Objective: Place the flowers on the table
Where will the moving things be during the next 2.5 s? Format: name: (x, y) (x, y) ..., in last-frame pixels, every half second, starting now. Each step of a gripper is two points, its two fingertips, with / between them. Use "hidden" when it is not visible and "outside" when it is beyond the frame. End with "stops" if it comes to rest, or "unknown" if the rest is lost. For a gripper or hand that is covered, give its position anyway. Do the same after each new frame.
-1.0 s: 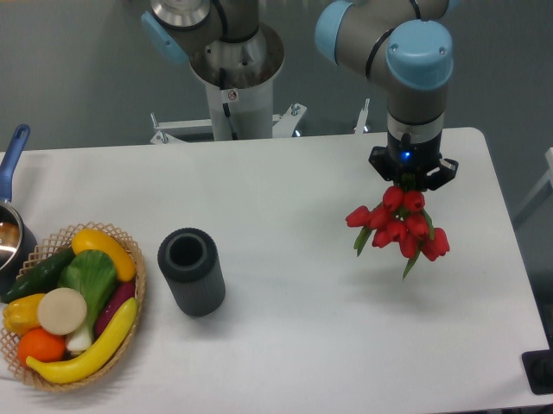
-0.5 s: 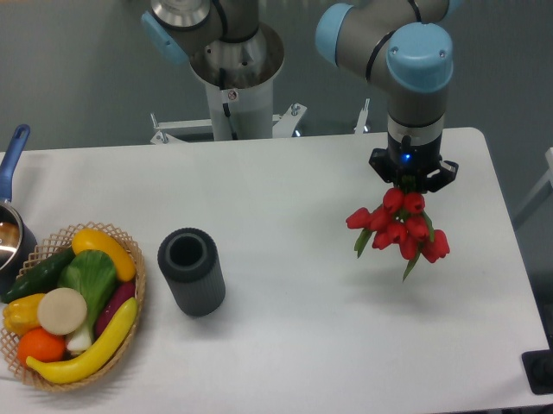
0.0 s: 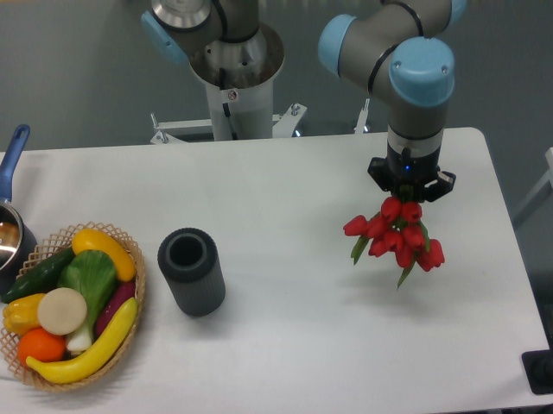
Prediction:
bunch of red tulips: (397, 233) (391, 260) (382, 279) (375, 290) (372, 294) (369, 298)
gripper: (416, 203)/(400, 199) (412, 235)/(396, 230) (404, 251)/(388, 245) (397, 267)/(376, 259) (409, 269)/(366, 253) (433, 249)/(383, 235)

